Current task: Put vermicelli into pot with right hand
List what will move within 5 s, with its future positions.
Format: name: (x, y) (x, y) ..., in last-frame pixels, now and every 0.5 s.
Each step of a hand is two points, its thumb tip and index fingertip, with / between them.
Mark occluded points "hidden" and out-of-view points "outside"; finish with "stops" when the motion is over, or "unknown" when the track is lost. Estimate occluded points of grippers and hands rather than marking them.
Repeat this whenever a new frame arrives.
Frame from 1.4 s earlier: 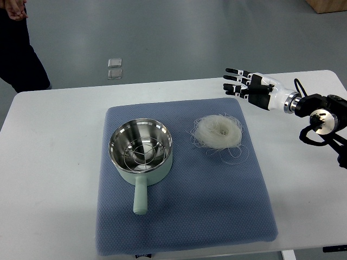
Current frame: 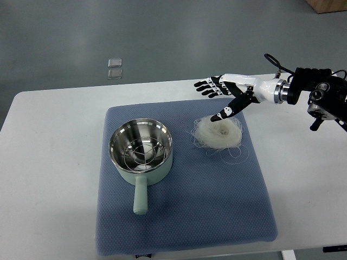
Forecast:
white vermicelli bundle: (218, 132) (218, 132) (218, 132) (219, 133) (220, 134) (214, 129) (188, 106) (152, 101) (140, 122) (142, 146) (141, 150)
black and white robot hand: (211, 120)/(194, 85) (211, 137)/(188, 106) (218, 143)/(193, 115) (220, 144)/(199, 119) (217, 142)/(203, 122) (209, 133)/(200, 117) (183, 108)/(172, 92) (149, 103)/(136, 86) (138, 124)/(124, 108) (148, 140)/(129, 123) (159, 118)/(143, 88)

